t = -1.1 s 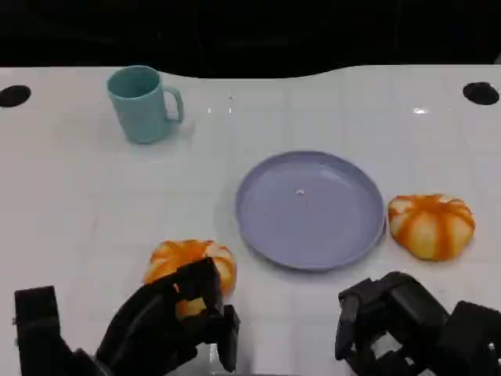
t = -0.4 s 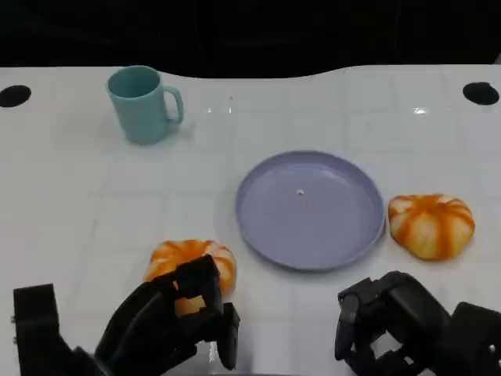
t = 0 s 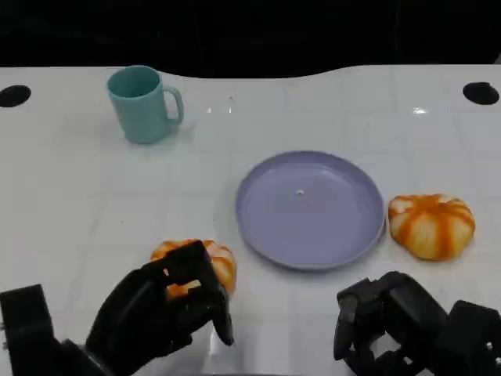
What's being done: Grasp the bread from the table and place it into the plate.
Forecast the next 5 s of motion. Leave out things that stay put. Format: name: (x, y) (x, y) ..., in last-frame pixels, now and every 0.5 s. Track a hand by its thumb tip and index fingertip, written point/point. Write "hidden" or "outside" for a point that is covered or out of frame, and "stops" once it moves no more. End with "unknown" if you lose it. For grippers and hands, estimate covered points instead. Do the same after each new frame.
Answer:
orange-striped round bread: (190, 277) (190, 277) (190, 277) (190, 277) (190, 277) (191, 275) (195, 261) (201, 238) (224, 214) (270, 196) (303, 196)
left robot hand: (229, 344)/(222, 310) (230, 305)/(253, 231) (210, 321)/(243, 221) (189, 317)/(236, 223) (176, 317)/(225, 240) (176, 310)/(218, 250) (189, 295)/(212, 245) (191, 278)/(214, 226) (212, 258)/(235, 204) (256, 236)/(280, 182) (283, 233)/(309, 181)

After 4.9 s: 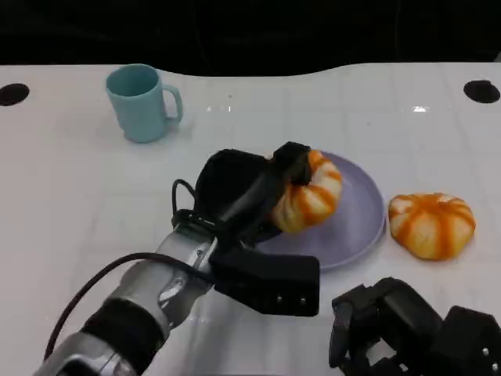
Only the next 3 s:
orange-striped round bread: (300, 191) (317, 218) (318, 228) stops
left robot hand: (282, 230)/(307, 180) (288, 245)/(319, 184) (280, 243)/(315, 177) (272, 255)/(292, 224) (248, 275)/(241, 300) (242, 317)/(231, 316) (241, 365)/(232, 317)

